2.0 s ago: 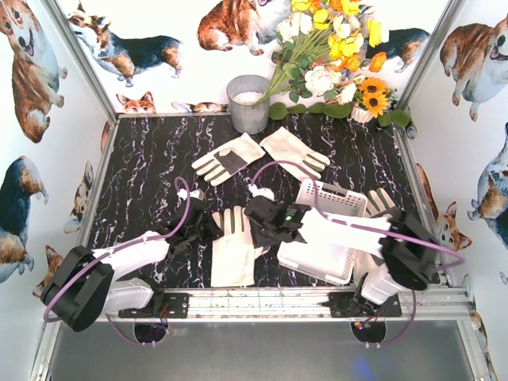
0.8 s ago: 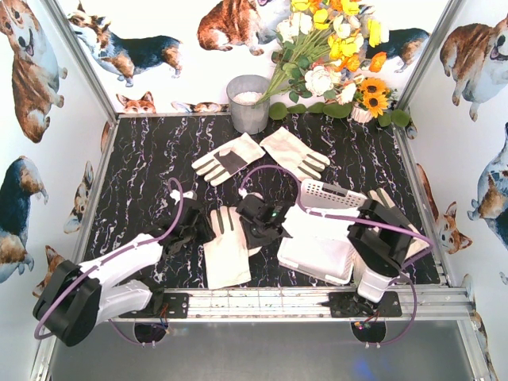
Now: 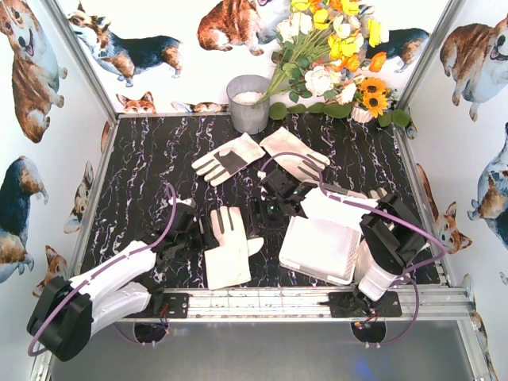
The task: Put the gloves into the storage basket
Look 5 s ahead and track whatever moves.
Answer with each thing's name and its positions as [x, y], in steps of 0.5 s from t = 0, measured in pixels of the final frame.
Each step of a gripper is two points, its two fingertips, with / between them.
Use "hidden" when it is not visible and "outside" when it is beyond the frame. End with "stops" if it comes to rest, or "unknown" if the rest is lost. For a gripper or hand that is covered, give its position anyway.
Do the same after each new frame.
white glove with olive finger sides: [229, 248] [230, 247] [227, 249] [225, 250] [226, 251] [231, 249] [236, 243] [240, 240] [237, 236] [240, 233] [238, 230]
left gripper: [219, 245]/[209, 248] [221, 243]/[211, 247] [217, 244]/[213, 246] [216, 244]/[214, 246] [216, 243]/[213, 246] [219, 241]/[212, 245] [231, 240]/[226, 242] [239, 240]/[236, 242] stops
right gripper: [248, 237]/[258, 236] [252, 236]/[259, 237] [241, 241]/[249, 241] [239, 243]/[246, 245] [241, 245]/[245, 246] [244, 241]/[248, 243] [247, 234]/[251, 236] [249, 231]/[252, 233] [250, 226]/[253, 229] [250, 225]/[253, 226] [249, 222]/[253, 224]

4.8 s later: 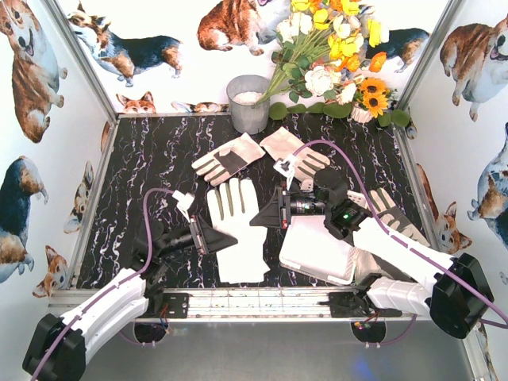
white glove with olive finger sides: [237, 231] [238, 229] [239, 230] [239, 231] [236, 230] [233, 226] [228, 236] [224, 245] stops
left gripper: [238, 240]/[235, 242] [234, 235]/[231, 237] [231, 233]/[228, 235] [229, 233]/[226, 234] [230, 233]/[227, 234] [229, 223]/[226, 225] [221, 235]/[218, 237] [214, 246]/[210, 248] [217, 244]/[210, 248] [217, 243]/[212, 247] [223, 245]/[220, 247]
right gripper: [249, 223]/[252, 225] [250, 221]/[253, 223] [253, 222]/[257, 224] [254, 224]/[260, 228] [256, 220]/[261, 225] [255, 223]/[260, 228] [245, 238]/[252, 240] [237, 252]/[245, 251] [238, 255]/[243, 255] [242, 256]/[246, 256] [245, 254]/[248, 256]

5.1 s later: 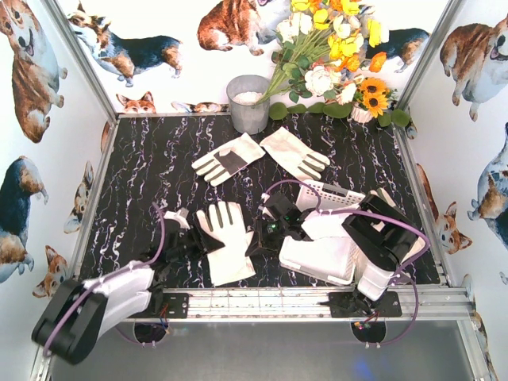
white glove with olive finger sides: [227, 244] [229, 238] [218, 227] [227, 215] [240, 205] [252, 204] [262, 203] [294, 220] [311, 231] [319, 237] [317, 237]
left gripper: [225, 245]/[222, 247] [229, 241]/[225, 242] [219, 229]/[216, 231] [227, 217]/[224, 219] [238, 209]/[236, 211] [249, 210]/[246, 212] [260, 208]/[257, 210] [291, 219]/[287, 221] [302, 224]/[292, 229] [295, 215]/[282, 226] [232, 197]/[222, 211]
right gripper: [245, 254]/[248, 256] [245, 254]/[248, 256] [240, 241]/[246, 245] [254, 219]/[260, 224] [267, 203]/[272, 206] [264, 209]/[268, 211] [268, 212]/[272, 213] [301, 225]/[305, 226] [321, 235]/[325, 236] [331, 241]/[336, 242] [330, 242]/[334, 243]

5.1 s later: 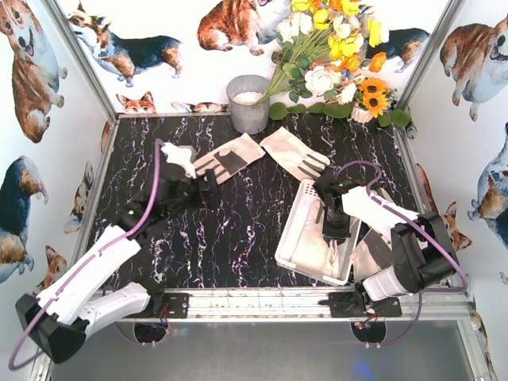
white glove with grey palm patch: [229, 160] [229, 160] [229, 160] [229, 160] [229, 160] [229, 160] [229, 160] [229, 160] [229, 160] [219, 157] [209, 170]
left gripper: [215, 193]/[206, 207] [206, 198]/[200, 210] [204, 200]/[199, 211] [200, 202]/[196, 213] [197, 203]/[194, 214] [199, 200]/[195, 212] [220, 176]/[208, 190] [234, 156]/[220, 173] [233, 151]/[223, 166] [222, 154]/[217, 162] [212, 170]/[207, 174]
right gripper: [329, 243]/[334, 244] [319, 240]/[324, 241] [314, 235]/[326, 238] [313, 232]/[329, 237] [316, 236]/[328, 239] [318, 235]/[328, 238] [318, 225]/[329, 231] [319, 223]/[329, 229] [319, 224]/[329, 229] [312, 222]/[322, 229] [289, 222]/[301, 234]

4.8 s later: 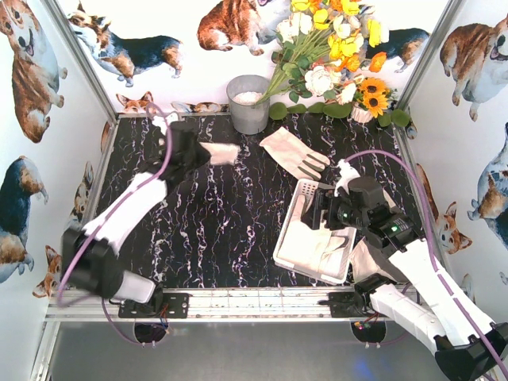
white glove with grey palm patch: [205, 154] [215, 192] [222, 219] [228, 227] [229, 227] [233, 227] [227, 239] [228, 242] [225, 245] [221, 248] [220, 249]
left gripper: [210, 156]/[206, 160] [213, 191]/[210, 194] [218, 214]/[214, 216] [224, 220]/[221, 222] [227, 219]/[222, 222] [212, 194]/[199, 211] [212, 225]/[201, 235] [221, 239]/[214, 244] [221, 248]/[218, 251] [215, 251]/[211, 255] [231, 243]/[221, 250]
right gripper: [302, 219]/[314, 229] [269, 226]/[283, 240] [244, 234]/[261, 249] [231, 236]/[250, 249] [229, 224]/[241, 232] [236, 224]/[241, 229] [230, 232]/[236, 238] [230, 237]/[236, 244] [236, 241]/[240, 247] [246, 239]/[250, 244] [245, 239]/[250, 244]

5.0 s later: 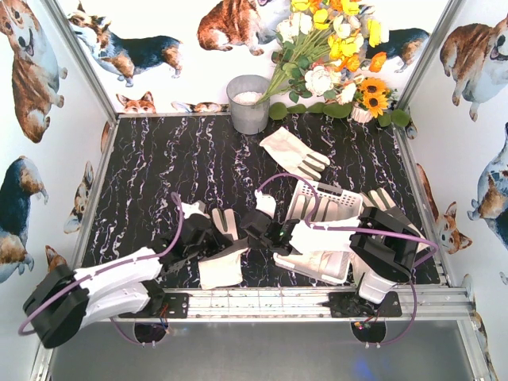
white glove with olive finger sides: [294, 154] [294, 154] [294, 154] [294, 154] [294, 154] [294, 154] [292, 154] [291, 152] [294, 146] [289, 148] [283, 151]
left gripper: [232, 243]/[221, 250] [238, 247]/[231, 251] [240, 249]/[232, 253] [244, 237]/[231, 244] [212, 194]/[204, 206] [204, 190]/[199, 202] [207, 195]/[201, 206] [209, 197]/[201, 209] [207, 197]/[200, 208] [232, 194]/[223, 203] [258, 190]/[245, 198]
right gripper: [245, 239]/[250, 244] [248, 238]/[254, 244] [265, 217]/[273, 224] [296, 200]/[308, 204] [315, 179]/[327, 184] [309, 164]/[323, 172] [310, 161]/[319, 167] [312, 157]/[316, 160] [309, 146]/[313, 149] [302, 148]/[306, 151] [295, 150]/[299, 153]

